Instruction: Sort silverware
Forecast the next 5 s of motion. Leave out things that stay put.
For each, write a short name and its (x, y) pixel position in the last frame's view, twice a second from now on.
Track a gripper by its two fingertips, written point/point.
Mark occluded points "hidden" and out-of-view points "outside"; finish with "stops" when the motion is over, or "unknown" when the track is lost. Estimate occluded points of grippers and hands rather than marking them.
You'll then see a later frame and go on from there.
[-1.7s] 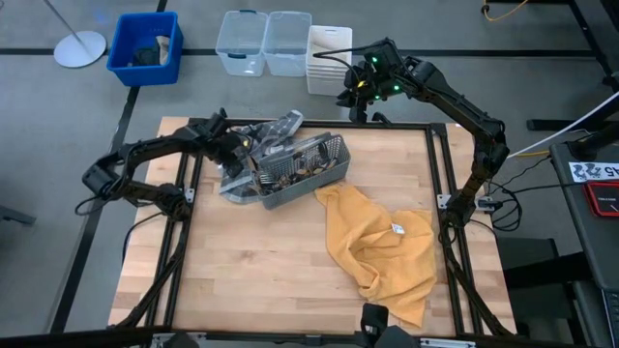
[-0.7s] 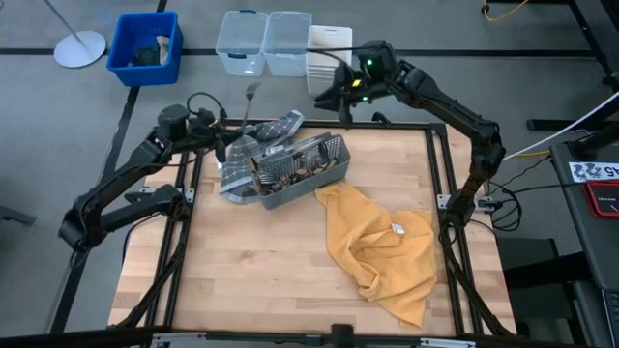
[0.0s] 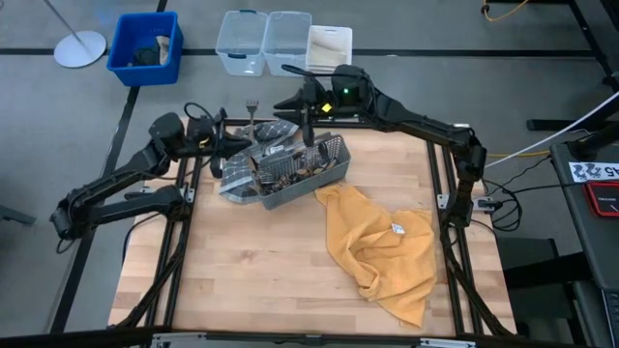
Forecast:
metal fork: (252, 123) (255, 138) (256, 145) (259, 149) (262, 152) (263, 152) (264, 153) (264, 155) (263, 158) (263, 160) (264, 165)
robot's left gripper: (251, 142)/(251, 142) (254, 153)/(254, 153) (255, 158)/(255, 158) (257, 159)/(257, 159) (262, 161)/(262, 161) (262, 162)/(262, 162) (262, 154)/(261, 162) (262, 146)/(262, 154) (261, 144)/(262, 151) (261, 144)/(262, 151) (252, 141)/(253, 149)
robot's right gripper: (275, 112)/(275, 106) (268, 122)/(268, 115) (262, 132)/(261, 125) (261, 140)/(260, 132) (261, 136)/(260, 132) (262, 130)/(262, 129) (279, 128)/(279, 128) (280, 138)/(280, 138) (278, 151)/(278, 151) (274, 151)/(274, 150) (273, 154)/(273, 148)

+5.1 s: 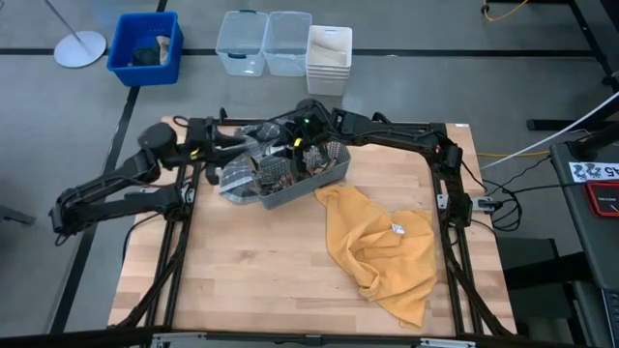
robot's left gripper: (247, 141)/(248, 149) (232, 150)/(233, 158) (224, 150)/(225, 158) (226, 155)/(227, 163) (226, 163)/(227, 170) (226, 163)/(227, 170) (226, 163)/(227, 170) (226, 164)/(227, 171) (224, 160)/(225, 168) (206, 155)/(208, 163) (223, 159)/(225, 166)
robot's right gripper: (273, 155)/(273, 147) (277, 142)/(278, 132) (311, 127)/(312, 117) (365, 150)/(363, 138) (402, 167)/(397, 155) (395, 180)/(392, 169) (391, 189)/(389, 180) (389, 172)/(390, 163) stops

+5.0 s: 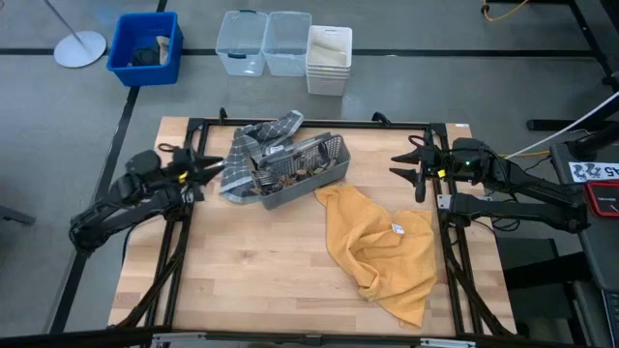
robot's left gripper: (223, 159)/(225, 166) (241, 163)/(242, 168) (240, 161)/(242, 167) (240, 161)/(242, 167) (242, 163)/(245, 170) (245, 167)/(247, 173) (248, 175)/(249, 182) stops
robot's right gripper: (389, 169)/(391, 160) (390, 168)/(392, 159) (401, 161)/(403, 152) (395, 155)/(396, 146) (387, 162)/(388, 155) (383, 173)/(384, 167) (381, 184)/(381, 176) (377, 191)/(378, 183) (377, 193)/(378, 184) (377, 195)/(377, 186) (380, 205)/(380, 196)

